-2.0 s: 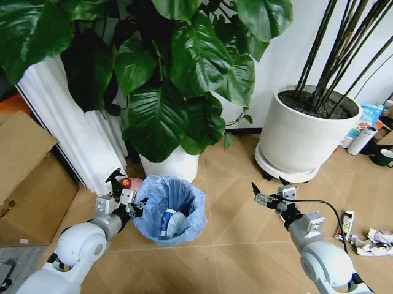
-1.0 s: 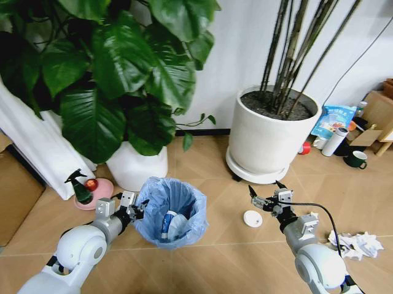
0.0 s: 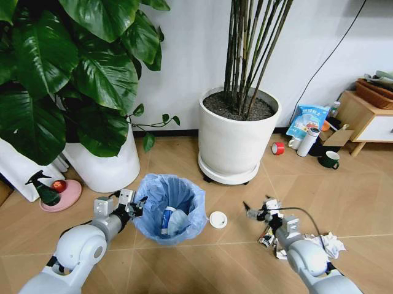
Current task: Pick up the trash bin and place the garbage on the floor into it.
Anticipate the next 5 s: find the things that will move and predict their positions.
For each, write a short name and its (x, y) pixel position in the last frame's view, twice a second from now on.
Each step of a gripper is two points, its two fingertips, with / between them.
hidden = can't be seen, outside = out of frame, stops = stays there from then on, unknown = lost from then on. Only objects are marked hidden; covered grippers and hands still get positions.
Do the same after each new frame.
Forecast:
trash bin with blue liner: (170, 209) (168, 207) (167, 204) (167, 204) (167, 205) (168, 206) (168, 208) (172, 206) (177, 201) (178, 195) (177, 194)
white plastic cup lid: (218, 220) (218, 220) (217, 219) (217, 219) (220, 220) (222, 217) (226, 200) (225, 171) (208, 155) (179, 167) (172, 175)
robot's left gripper: (145, 198)/(146, 198) (142, 194)/(142, 194) (142, 194)/(142, 194) (143, 195)/(143, 195) (144, 195)/(144, 195) (144, 196)/(144, 196) (144, 197)/(144, 197) (146, 198)/(146, 198) (156, 188)/(157, 188) (156, 184)/(156, 184) (155, 184)/(155, 184)
robot's right gripper: (262, 197)/(243, 203) (234, 208)/(218, 213) (233, 212)/(217, 217) (230, 214)/(219, 217) (227, 216)/(224, 217) (226, 216)/(226, 216) (231, 200)/(231, 200) (241, 162)/(241, 162) (209, 145)/(209, 145) (186, 156)/(182, 159) (187, 158)/(175, 170)

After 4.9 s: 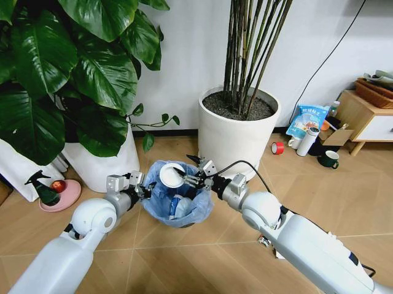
white plastic cup lid: (173, 175) (172, 188) (169, 203) (166, 208) (166, 210) (167, 211) stops
long black and white wrapper: (271, 229) (271, 229) (271, 229) (271, 229) (271, 229) (271, 229) (271, 229) (272, 224) (273, 217) (275, 210) (257, 184)
robot's right gripper: (187, 158)/(176, 169) (191, 161)/(172, 175) (192, 168)/(174, 177) (242, 156)/(221, 161) (275, 175)/(252, 176) (287, 210)/(265, 204) (291, 229)/(271, 223) (282, 230)/(266, 225) (274, 231)/(269, 229) (273, 218)/(273, 218) (263, 185)/(263, 185)

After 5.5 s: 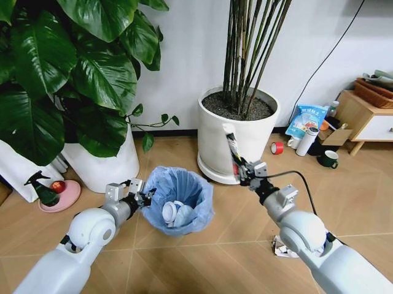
long black and white wrapper: (234, 153) (181, 147) (183, 166) (185, 185) (186, 200) (186, 200) (187, 201) (189, 203) stops
robot's right gripper: (235, 157)/(235, 157) (186, 152)/(186, 152) (173, 163)/(173, 163) (178, 162)/(167, 170) (215, 149)/(193, 158) (282, 167)/(257, 170) (318, 209)/(292, 205) (336, 247)/(308, 238) (333, 252)/(307, 245) (328, 254)/(304, 245) (316, 253)/(294, 243)

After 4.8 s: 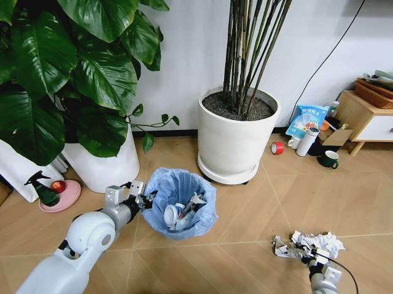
crumpled white and brown paper: (294, 246) (294, 247) (290, 236) (285, 217) (279, 198) (245, 164) (196, 167) (182, 180) (174, 181) (176, 194) (176, 194)
robot's right gripper: (321, 253)/(298, 244) (313, 252)/(292, 243) (299, 249)/(291, 245) (297, 235)/(296, 235) (285, 194)/(285, 194) (251, 155)/(251, 155) (203, 155)/(203, 155) (189, 169)/(183, 173) (192, 169)/(177, 182) (200, 164)/(180, 178) (229, 155)/(208, 164)

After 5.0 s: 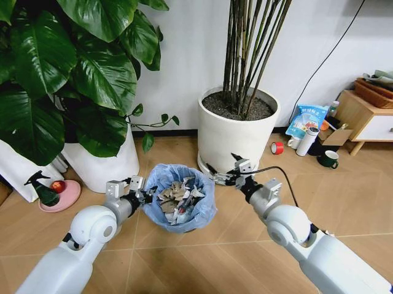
crumpled white paper: (324, 245) hidden hidden (293, 244) (291, 244) (289, 244) (290, 244) (290, 236) (282, 201) (274, 165) (217, 159)
robot's right gripper: (229, 155)/(208, 164) (253, 161)/(231, 169) (255, 162)/(233, 170) (260, 165)/(237, 172) (297, 199)/(274, 199) (305, 239)/(283, 234) (296, 241)/(278, 235) (289, 240)/(281, 237) (288, 232)/(288, 232) (280, 172)/(280, 172) (217, 159)/(217, 159)

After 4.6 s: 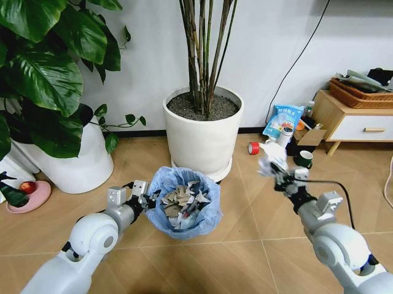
crumpled white paper: (273, 158) (203, 159) (179, 179) (184, 209) stops
robot's right gripper: (274, 165)/(274, 165) (208, 163)/(208, 163) (181, 176)/(178, 178) (192, 169)/(177, 180) (245, 142)/(222, 149) (277, 151)/(252, 154) (281, 164)/(255, 165) (280, 165)/(254, 167) stops

